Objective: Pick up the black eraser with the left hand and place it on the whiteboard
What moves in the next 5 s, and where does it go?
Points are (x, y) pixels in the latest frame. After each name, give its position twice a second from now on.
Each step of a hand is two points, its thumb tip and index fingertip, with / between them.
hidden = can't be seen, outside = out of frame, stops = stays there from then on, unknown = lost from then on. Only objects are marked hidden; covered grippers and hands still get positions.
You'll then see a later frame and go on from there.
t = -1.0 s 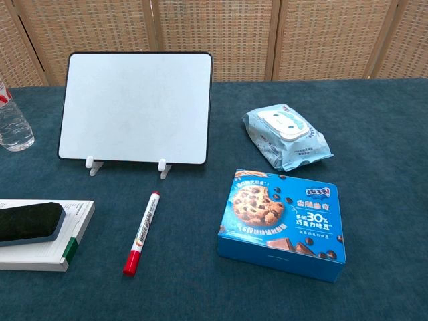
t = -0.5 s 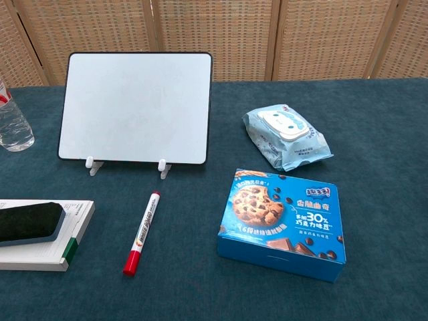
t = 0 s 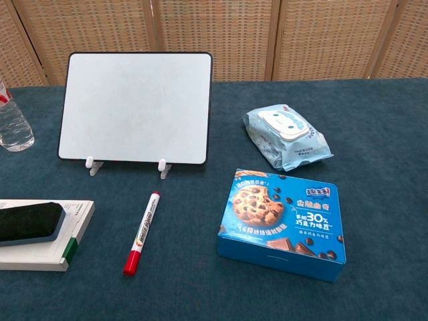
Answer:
black whiteboard eraser: (29, 223) (29, 223) (29, 223) (29, 223) (29, 223) (29, 223) (29, 223) (30, 222) (31, 199) (33, 147) (40, 90)
five-fingered robot hand: outside outside outside (0, 245)/(21, 187) (5, 248)/(33, 192) (15, 247)/(43, 196) (21, 244)/(46, 198) (26, 242)/(48, 201) (30, 218)/(49, 180) (36, 166)/(51, 129) (50, 109)/(60, 72)

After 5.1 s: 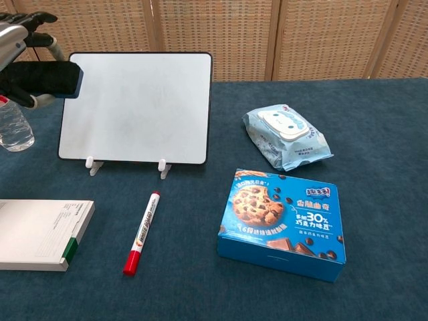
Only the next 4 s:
black whiteboard eraser: (42, 79) (84, 58) (114, 80) (121, 90) (120, 94) stops
five-fingered robot hand: (53, 98)/(62, 61) (93, 78)/(102, 43) (119, 98)/(131, 66) (124, 107)/(138, 77) (124, 110)/(137, 81) (123, 112)/(136, 82) (116, 114)/(134, 51) (68, 126)/(70, 38) outside

